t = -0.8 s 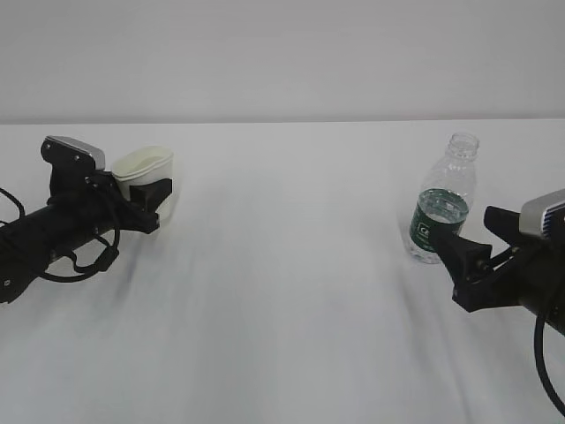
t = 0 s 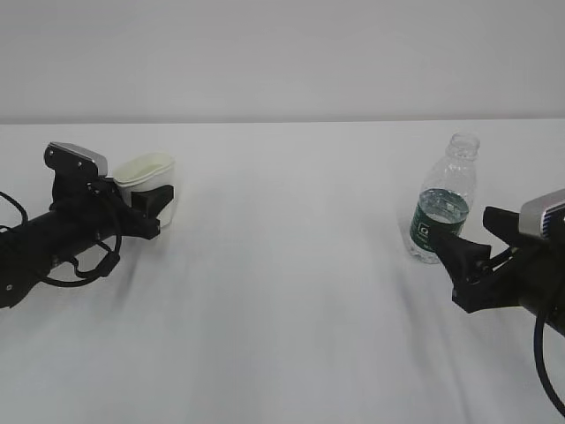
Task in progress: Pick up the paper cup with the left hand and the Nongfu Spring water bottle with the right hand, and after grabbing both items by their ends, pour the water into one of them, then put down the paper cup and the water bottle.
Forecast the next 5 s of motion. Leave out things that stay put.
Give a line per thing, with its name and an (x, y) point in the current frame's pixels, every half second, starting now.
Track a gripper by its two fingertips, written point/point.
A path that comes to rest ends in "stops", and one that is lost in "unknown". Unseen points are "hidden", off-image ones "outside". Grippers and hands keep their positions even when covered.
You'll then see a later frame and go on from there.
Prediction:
robot's left gripper: (148, 181)/(169, 189) (150, 186)/(171, 194) (152, 187)/(174, 196) (150, 187)/(176, 197) (147, 187)/(180, 201) (134, 214)/(169, 226) (111, 196)/(149, 208) (83, 187)/(126, 197) (24, 155)/(73, 163) outside/(6, 114) outside
robot's right gripper: (432, 233)/(479, 217) (431, 234)/(477, 217) (430, 234)/(477, 217) (430, 235)/(476, 218) (430, 235)/(476, 218) (431, 238)/(477, 221) (448, 278)/(496, 262) (471, 257)/(521, 243) (501, 209)/(554, 197) (535, 184)/outside (522, 210)/outside

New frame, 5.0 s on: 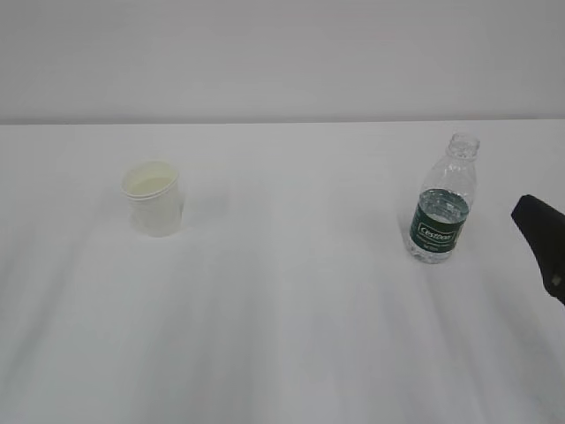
robot's right gripper: (520, 208)/outside (506, 168)/(563, 161) outside outside outside stops

